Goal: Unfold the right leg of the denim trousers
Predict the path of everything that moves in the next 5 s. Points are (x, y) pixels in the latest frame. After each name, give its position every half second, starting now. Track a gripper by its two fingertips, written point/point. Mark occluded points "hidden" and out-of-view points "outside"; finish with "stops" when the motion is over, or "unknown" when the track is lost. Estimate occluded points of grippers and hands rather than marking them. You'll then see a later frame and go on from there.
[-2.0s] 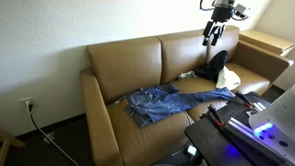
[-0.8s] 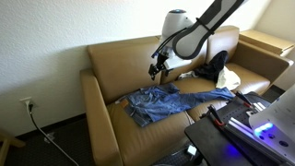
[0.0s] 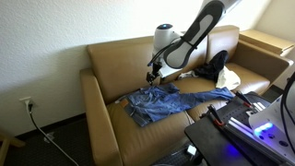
gripper: (162, 80)/(151, 85) (156, 83)/(147, 90) (151, 84)/(142, 90) (153, 91)/(146, 98) (153, 91)/(146, 98) (151, 90)/(144, 96) (151, 86)/(143, 92) (153, 88)/(145, 94) stops

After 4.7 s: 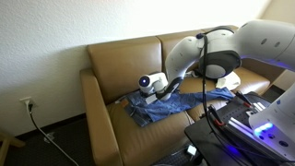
blue denim trousers: (166, 101) (166, 101) (166, 101) (166, 101) (166, 101) (166, 101) (166, 100) (166, 98) (168, 97) stops
gripper: (154, 90)/(145, 95) (153, 90)/(144, 95) (152, 89)/(145, 94) (150, 91)/(147, 92) (149, 91)/(149, 91) (148, 84)/(148, 84) (153, 73)/(153, 73) (170, 61)/(169, 61) (194, 47)/(194, 47) (201, 44)/(201, 43) (210, 49)/(210, 49)

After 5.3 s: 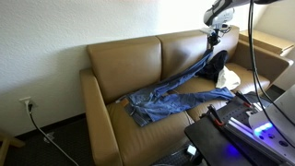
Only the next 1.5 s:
gripper: (212, 49)/(212, 49) (216, 56)/(216, 56) (216, 59)/(216, 59) (221, 72)/(221, 72)

